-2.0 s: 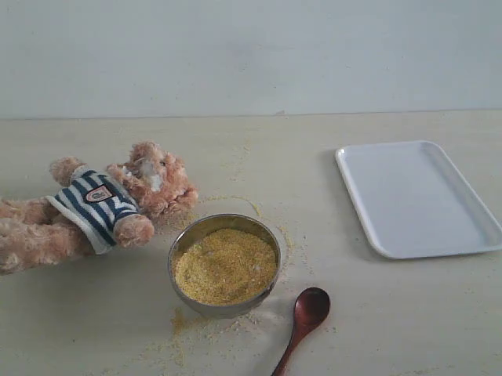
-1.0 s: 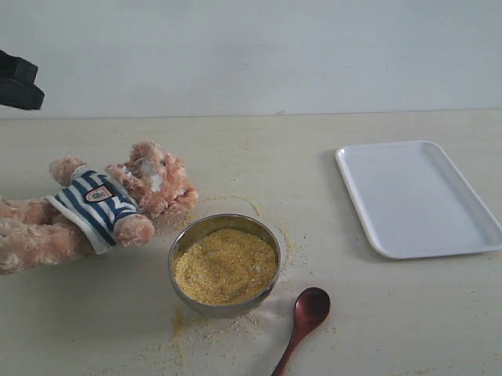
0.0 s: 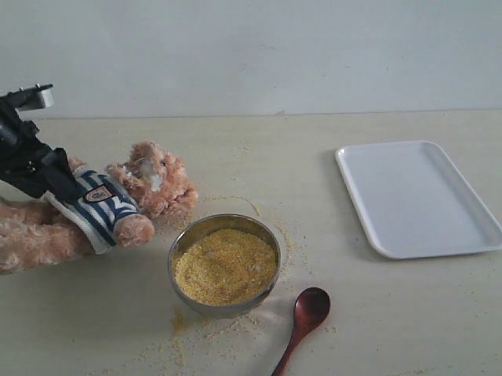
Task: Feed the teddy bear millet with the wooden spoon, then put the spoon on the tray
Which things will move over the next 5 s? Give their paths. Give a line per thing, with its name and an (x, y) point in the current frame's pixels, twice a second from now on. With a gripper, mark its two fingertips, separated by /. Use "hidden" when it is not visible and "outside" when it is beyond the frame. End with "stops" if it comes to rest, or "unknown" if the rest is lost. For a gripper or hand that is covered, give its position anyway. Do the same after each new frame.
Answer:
teddy bear in striped sweater: (94, 208) (100, 210) (103, 203) (83, 170) (54, 139) (48, 175) (48, 175) (49, 174) (49, 176) stops
robot's left gripper: (53, 193)/(86, 199) (86, 209)/(111, 212) (99, 214)/(107, 215) (87, 143)/(96, 140) outside/(4, 143) (1, 191)/(19, 185) (8, 188)/(24, 179) stops
robot's right gripper: outside outside outside outside outside outside outside outside outside outside (249, 345)/(251, 344)

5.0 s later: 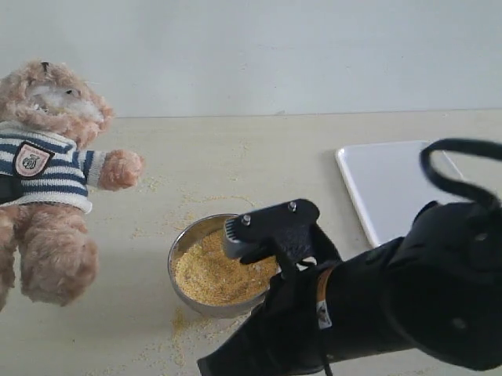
dark red wooden spoon: hidden hidden hidden hidden hidden (347, 328) (354, 319) (354, 283) (366, 267) (350, 271) (294, 196)
robot's right gripper: (249, 345)/(251, 344) (253, 369)/(256, 368) outside/(287, 368) outside outside/(343, 371) (371, 352)/(381, 348) (338, 333)/(347, 329) (360, 321)/(368, 314) (398, 267)/(404, 254) (388, 324)/(391, 308) (314, 209)/(314, 197)

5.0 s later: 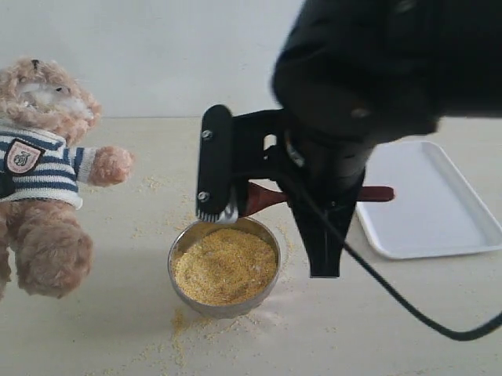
teddy bear in striped sweater: (43, 175) (38, 172) (38, 172) (38, 172) (38, 172) (39, 173) (44, 177) (69, 230) (93, 290) (89, 283) (88, 282)
dark red wooden spoon: (294, 196) (278, 211) (271, 235) (255, 262) hidden hidden (268, 244) (289, 224) (275, 201) (184, 191) (162, 178)
robot's left gripper: outside/(17, 179) outside/(9, 177) outside/(9, 177) outside/(9, 177) outside/(9, 177) outside/(10, 177) outside/(10, 177) (32, 243)/(48, 236) (64, 312)/(77, 306) (67, 304)/(80, 296) (67, 304)/(80, 295)
robot's right gripper: (314, 209)/(314, 197) (297, 214)/(295, 204) (290, 234)/(287, 224) (284, 259)/(280, 249) (275, 241)/(272, 231) (276, 265)/(274, 254) (273, 266)/(274, 256) (314, 232)/(316, 222) (287, 218)/(291, 208) (187, 191)/(193, 182) (181, 185)/(182, 174)

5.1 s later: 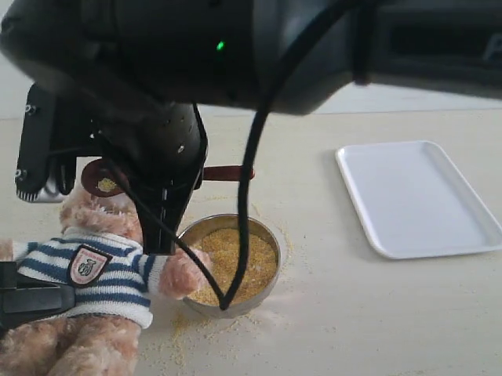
teddy bear in striped sweater: (88, 282) (89, 284) (89, 285) (89, 286) (89, 286) (91, 283) (80, 243) (56, 208) (65, 212) (69, 215) (69, 215)
dark red wooden spoon: (161, 175) hidden hidden hidden (179, 177) (234, 142) (300, 172) (294, 199) (271, 216) (262, 246) (267, 244)
robot's left gripper: (67, 304)/(80, 296) (69, 305)/(82, 297) (69, 305)/(82, 297) (69, 304)/(82, 296) (69, 303)/(82, 296) (69, 302)/(82, 297) (60, 250)/(73, 244) (20, 208)/(35, 200) (49, 224)/(63, 215) (51, 220)/(64, 211) (51, 220)/(64, 211)
robot's right gripper: (182, 185)/(182, 174) (179, 173)/(177, 161) (166, 165)/(164, 153) (182, 170)/(178, 158) (187, 177)/(185, 165) (252, 154)/(257, 141) (305, 193)/(309, 181) (312, 204)/(313, 194) (282, 221)/(280, 211) (278, 250)/(275, 240) (281, 249)/(279, 239)

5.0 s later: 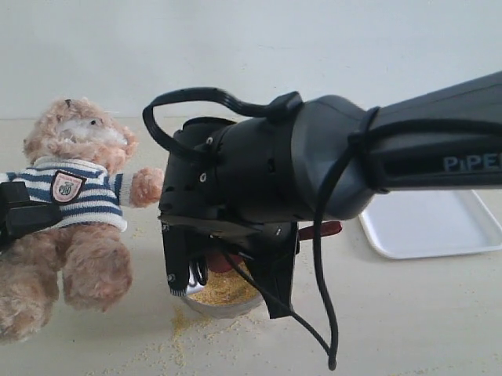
teddy bear in striped sweater: (69, 215) (69, 215) (69, 215) (69, 215) (82, 236) (92, 260) (96, 277) (98, 283) (104, 296) (92, 270) (93, 263)
dark red wooden spoon: (267, 244) (259, 258) (258, 260) (257, 263) (279, 264) (289, 263) (278, 256) (275, 238) (290, 210) (239, 150) (186, 149)
robot's left gripper: (51, 220)/(64, 211) (51, 219)/(64, 211) (51, 219)/(64, 211) (51, 219)/(64, 211) (58, 224)/(71, 217) (76, 279)/(89, 273) (79, 287)/(91, 280) (79, 289)/(92, 281) (80, 316)/(93, 309) (78, 283)/(90, 273) (81, 271)/(92, 261)
robot's right gripper: (281, 249)/(279, 239) (275, 264)/(274, 254) (269, 271)/(269, 260) (271, 271)/(271, 260) (296, 279)/(298, 268) (301, 279)/(303, 269) (287, 271)/(290, 260) (286, 262)/(289, 252) (300, 226)/(304, 217) (262, 174)/(267, 165) (190, 194)/(195, 186)

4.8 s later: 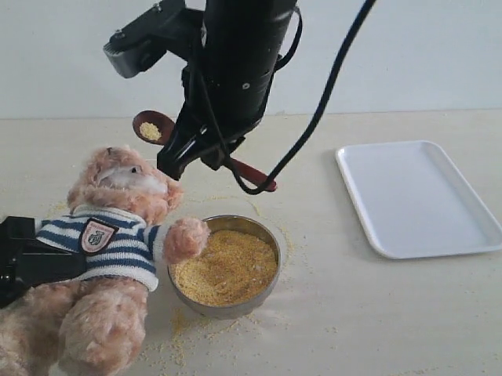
teddy bear in striped sweater: (93, 263) (94, 262) (95, 262) (96, 262) (96, 262) (96, 262) (98, 262) (99, 262) (97, 258) (82, 239) (82, 240)
dark red wooden spoon: (198, 150) (166, 147) (168, 135) (163, 141) hidden hidden hidden (196, 110) (271, 93) (309, 91) (310, 91)
robot's left gripper: (79, 273)/(91, 263) (82, 271)/(94, 260) (83, 271)/(94, 261) (85, 270)/(96, 260) (85, 270)/(96, 260) (85, 270)/(96, 260) (85, 270)/(96, 260) (85, 269)/(96, 260) (82, 267)/(93, 260) (64, 245)/(75, 236) (64, 246)/(75, 238)
robot's right gripper: (210, 164)/(216, 157) (175, 170)/(178, 160) (188, 144)/(189, 133) (182, 150)/(182, 140) (188, 142)/(187, 131) (194, 157)/(193, 146) (194, 163)/(194, 152) (202, 128)/(204, 117) (292, 106)/(299, 96) (317, 110)/(325, 102) (319, 109)/(326, 101)

